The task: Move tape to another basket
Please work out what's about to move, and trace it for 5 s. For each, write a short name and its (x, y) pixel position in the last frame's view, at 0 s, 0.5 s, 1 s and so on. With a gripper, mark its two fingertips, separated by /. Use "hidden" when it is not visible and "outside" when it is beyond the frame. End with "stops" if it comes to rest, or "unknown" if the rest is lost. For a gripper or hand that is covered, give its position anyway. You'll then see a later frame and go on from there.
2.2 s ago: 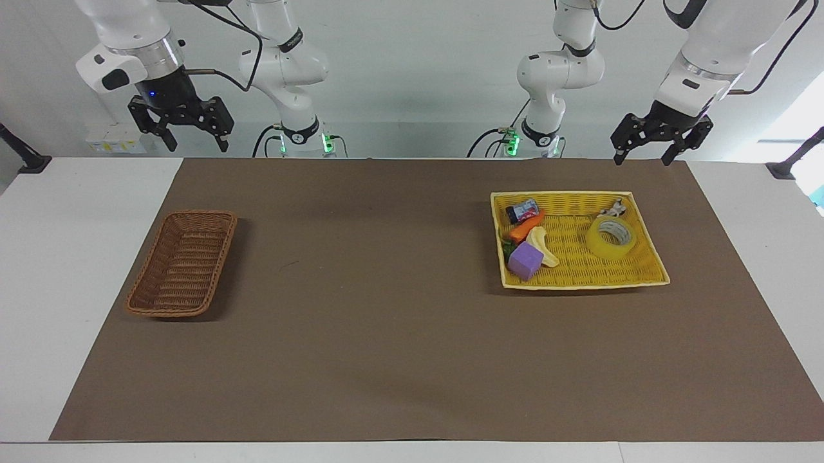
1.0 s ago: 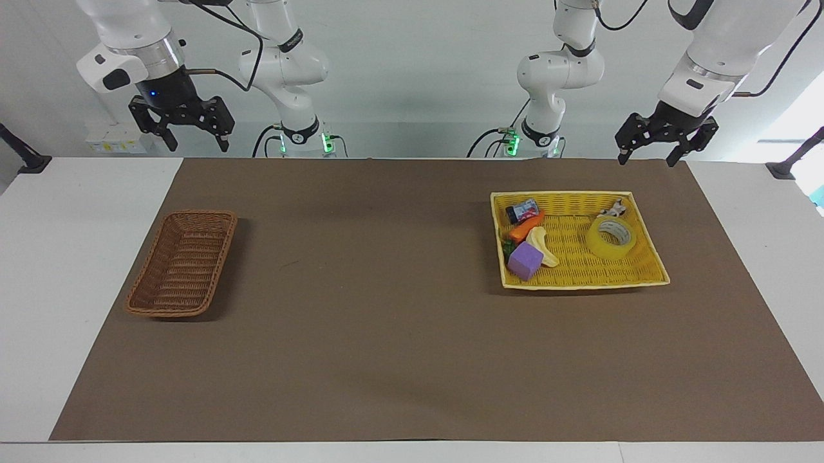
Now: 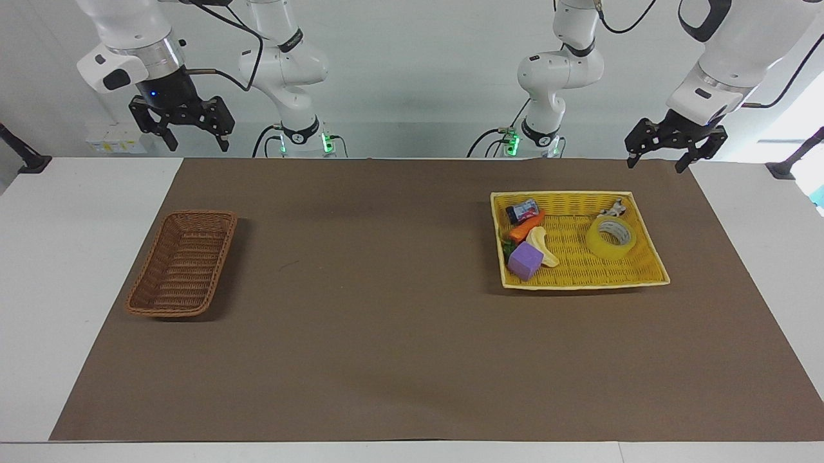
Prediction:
yellow tape roll: (610, 237) (610, 237) (610, 237) (610, 237) (610, 237) (610, 237) (610, 237) (604, 234) (609, 229) (621, 228) (580, 229)
robot's left gripper: (632, 165)/(678, 169) (636, 192)/(677, 195) (629, 217)/(662, 212) (610, 230)/(634, 223) (606, 233)/(625, 227) (607, 233)/(628, 226) (609, 229)/(629, 222) (608, 233)/(615, 231) (620, 229)/(627, 227) (637, 226)/(645, 224) (597, 233)/(605, 233)
robot's right gripper: (176, 147)/(224, 148) (176, 147)/(224, 148) (176, 147)/(224, 148) (176, 147)/(224, 148) (176, 147)/(224, 148) (176, 147)/(224, 148) (176, 147)/(224, 148) (176, 147)/(224, 148) (179, 143)/(228, 143) (219, 137)/(267, 129) (287, 159)/(331, 146)

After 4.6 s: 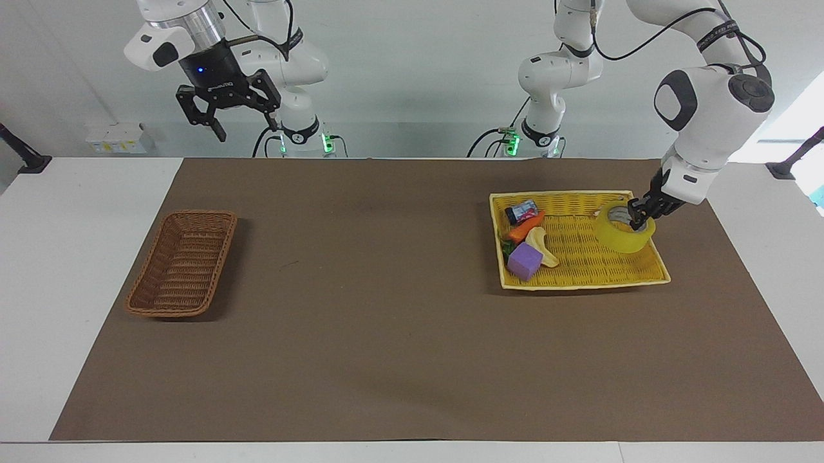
yellow tape roll: (624, 228) (563, 230) (490, 211) (443, 194) (424, 189) (410, 186) (406, 180) (342, 188) (256, 200) (203, 217) (193, 237)
robot's left gripper: (635, 228)/(643, 226) (577, 233)/(585, 232) (502, 216)/(510, 215) (455, 199)/(463, 199) (432, 192)/(440, 193) (422, 189)/(430, 190) (432, 173)/(461, 180) (510, 193)/(540, 196) (591, 206)/(628, 203) (631, 168)/(676, 166) (633, 163)/(679, 160)
robot's right gripper: (226, 138)/(274, 128) (322, 170)/(365, 155) (389, 181)/(426, 166) (397, 187)/(428, 173) (388, 192)/(416, 176) (396, 186)/(413, 176) (402, 185)/(402, 185) (366, 191)/(366, 191) (247, 205)/(247, 205) (205, 220)/(205, 220) (195, 242)/(195, 242)

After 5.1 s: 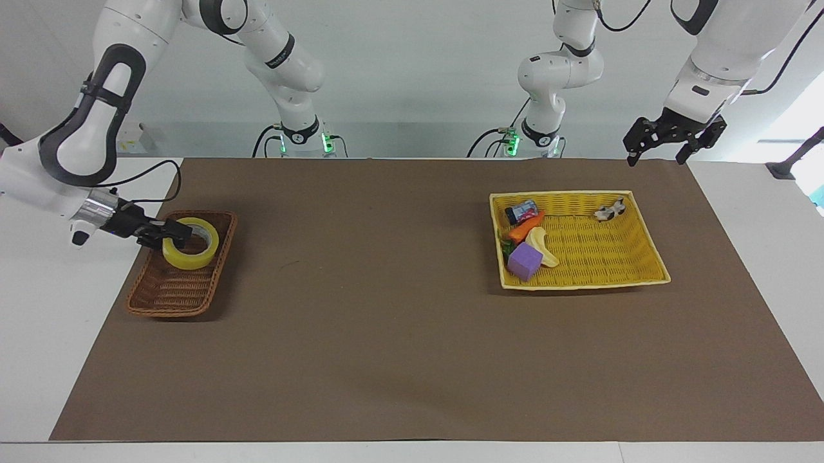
yellow tape roll: (191, 243) (182, 247) (183, 251) (185, 255) (185, 257) (182, 258) stops
robot's right gripper: (190, 247)/(190, 247) (182, 251)/(182, 251) (186, 254)/(187, 254) (175, 258)/(193, 249) (168, 261)/(189, 250) (156, 271)/(185, 255) (154, 270)/(189, 255) (169, 254)/(211, 244) (231, 228)/(273, 228) (224, 198)/(266, 203) (176, 134)/(217, 143)

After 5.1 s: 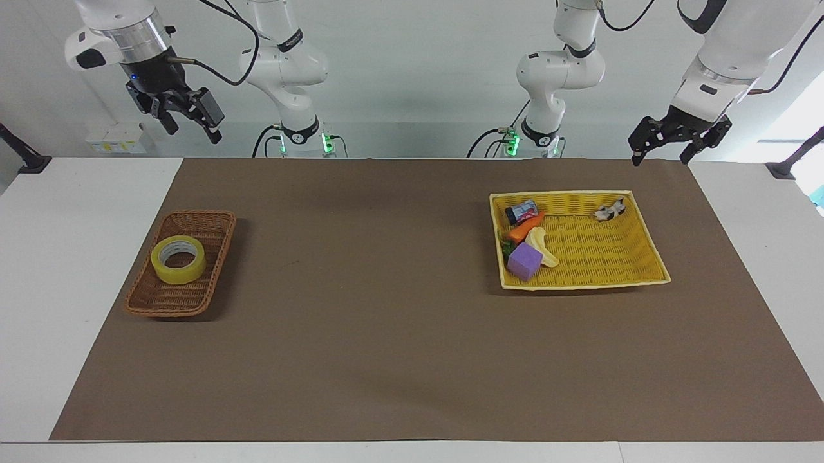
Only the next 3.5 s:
robot's right gripper: (175, 131)/(216, 140) (168, 134)/(208, 142) (167, 137)/(213, 142) (173, 139)/(220, 143) (171, 139)/(218, 143) (158, 141)/(202, 147) stops

